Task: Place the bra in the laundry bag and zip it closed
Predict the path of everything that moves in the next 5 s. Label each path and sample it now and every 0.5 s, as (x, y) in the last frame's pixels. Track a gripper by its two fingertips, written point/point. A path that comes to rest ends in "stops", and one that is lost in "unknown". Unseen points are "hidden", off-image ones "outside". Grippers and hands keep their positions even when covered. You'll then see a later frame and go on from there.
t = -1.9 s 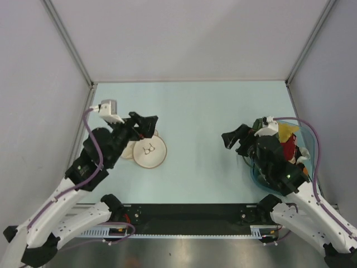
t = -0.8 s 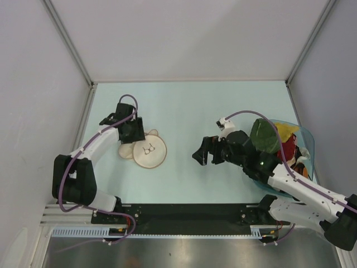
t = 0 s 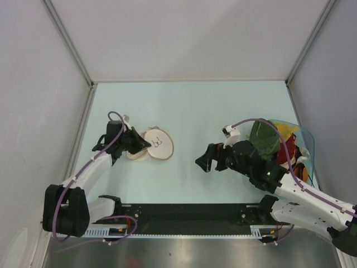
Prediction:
beige mesh laundry bag: (151, 144) (172, 149) (187, 151) (191, 149) (194, 152) (194, 150) (194, 147) (195, 147) (195, 148) (192, 148) (188, 148)
robot's left gripper: (150, 145)/(150, 145) (172, 148)/(172, 148) (177, 153)/(177, 153) (171, 153)/(185, 154) (182, 152)/(194, 161) (185, 140)/(185, 140) (186, 143)/(186, 143) (185, 142)/(185, 142) (185, 143)/(185, 143) (183, 143)/(183, 143) (159, 132)/(166, 130)
robot's right gripper: (196, 160)/(211, 156) (195, 164)/(208, 165) (195, 153)/(201, 157) (201, 150)/(201, 150) (202, 147)/(202, 147) (214, 147)/(224, 152) (201, 159)/(209, 160) (203, 155)/(210, 156) (207, 160)/(217, 161) (208, 159)/(209, 159) (208, 155)/(208, 155)

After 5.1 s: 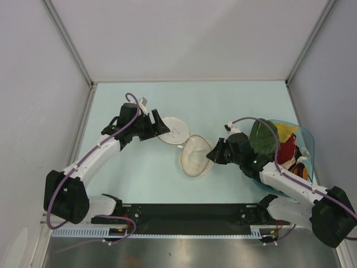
beige mesh laundry bag: (187, 147) (188, 151) (189, 154) (190, 155) (178, 154) (158, 149) (155, 155) stops
green lace bra: (264, 138) (264, 138) (264, 138) (264, 138) (264, 138) (264, 138) (264, 139) (263, 140) (262, 142) (266, 142) (264, 123)
robot's left gripper: (156, 135)/(169, 130) (161, 137)/(176, 138) (177, 142)/(190, 145) (185, 146)/(193, 148) (165, 144)/(165, 144) (141, 139)/(141, 139) (134, 141)/(150, 138) (176, 147)/(189, 151) (181, 150)/(194, 156) (179, 149)/(192, 154) (182, 151)/(196, 158)
robot's right gripper: (208, 155)/(208, 155) (204, 152)/(204, 152) (205, 153)/(205, 153) (204, 154)/(204, 154) (198, 154)/(198, 154) (179, 147)/(179, 147) (193, 140)/(210, 141) (248, 130)/(267, 135) (250, 129)/(265, 135) (264, 123)/(264, 123) (274, 95)/(274, 95)

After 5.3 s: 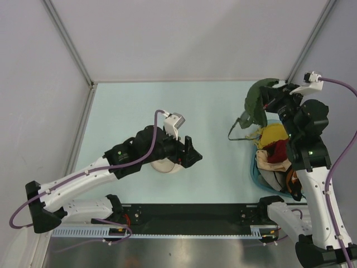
green lace bra: (258, 104) (227, 130) (224, 150) (225, 147) (216, 152) (207, 159) (209, 164) (213, 169) (215, 171) stops
robot's left gripper: (187, 148)/(201, 156) (210, 136)/(225, 153) (212, 140)/(229, 154) (218, 134)/(218, 134) (209, 135)/(209, 135) (191, 139)/(191, 139) (195, 146)/(195, 146) (199, 151)/(201, 151) (202, 164)/(210, 168) (214, 163)/(224, 174) (209, 166)/(215, 170)
robot's right gripper: (262, 86)/(262, 86) (234, 115)/(234, 115) (229, 133)/(229, 133) (229, 140)/(236, 146) (234, 143)/(248, 148) (218, 157)/(231, 161) (220, 157)/(227, 161) (227, 153)/(234, 158) (234, 153)/(241, 158) (230, 158)/(239, 164) (222, 163)/(235, 171)

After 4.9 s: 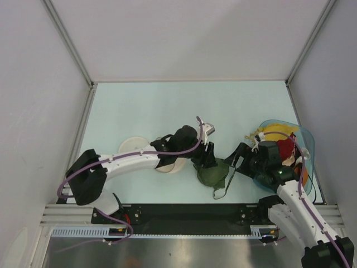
green lace bra: (213, 174) (214, 174) (217, 169) (217, 168) (220, 166) (223, 165) (225, 166) (225, 166) (224, 166) (222, 166) (218, 165)
robot's left gripper: (210, 160)/(217, 164) (207, 171)/(214, 174) (211, 164)/(219, 166) (202, 164)/(211, 167) (199, 166)/(208, 170) (203, 166)/(214, 169) (204, 170)/(215, 169) (203, 164)/(213, 163) (208, 162)/(217, 160) (211, 161)/(211, 161) (207, 158)/(207, 158)
robot's right gripper: (223, 162)/(236, 169) (218, 168)/(230, 176) (218, 166)/(231, 175) (221, 167)/(230, 173) (228, 158)/(228, 158) (232, 160)/(232, 160) (235, 164)/(235, 164) (237, 164)/(237, 164) (236, 163)/(236, 163) (232, 165)/(235, 166) (216, 165)/(234, 166)

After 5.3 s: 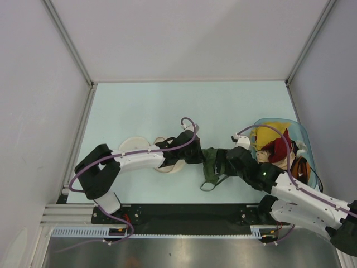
robot's left gripper: (205, 160)/(205, 160) (207, 160)/(207, 160) (207, 159)/(207, 159) (207, 158)/(207, 158) (208, 159)/(208, 159) (203, 154)/(203, 154) (204, 155)/(204, 155) (207, 155)/(207, 155) (210, 155)/(210, 155) (214, 157)/(214, 157) (216, 161)/(216, 161)
robot's right gripper: (214, 165)/(233, 165) (225, 163)/(239, 167) (218, 164)/(237, 166) (227, 162)/(246, 167) (215, 167)/(234, 167) (239, 157)/(256, 166) (212, 162)/(228, 162) (202, 176)/(219, 169) (202, 173)/(219, 166) (201, 173)/(219, 168) (201, 167)/(220, 165)

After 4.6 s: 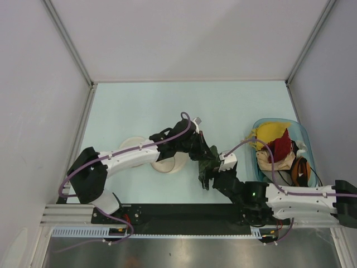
green lace bra: (209, 165) (209, 165) (207, 167) (209, 164) (214, 161) (218, 156) (220, 156) (221, 156) (220, 156) (219, 156) (216, 156)
robot's left gripper: (215, 158)/(215, 158) (215, 161)/(215, 161) (216, 161)/(216, 161) (221, 161)/(221, 161) (204, 156)/(215, 155) (167, 147)/(179, 146) (165, 155)/(175, 154) (188, 162)/(192, 162) (160, 152)/(168, 151) (149, 158)/(156, 156) (154, 155)/(156, 154)
robot's right gripper: (201, 173)/(219, 168) (202, 167)/(220, 165) (204, 167)/(220, 166) (209, 166)/(213, 165) (218, 165)/(218, 165) (225, 161)/(225, 161) (226, 161)/(226, 161) (228, 160)/(229, 160) (228, 160)/(228, 160) (227, 160)/(227, 160) (222, 160)/(223, 160)

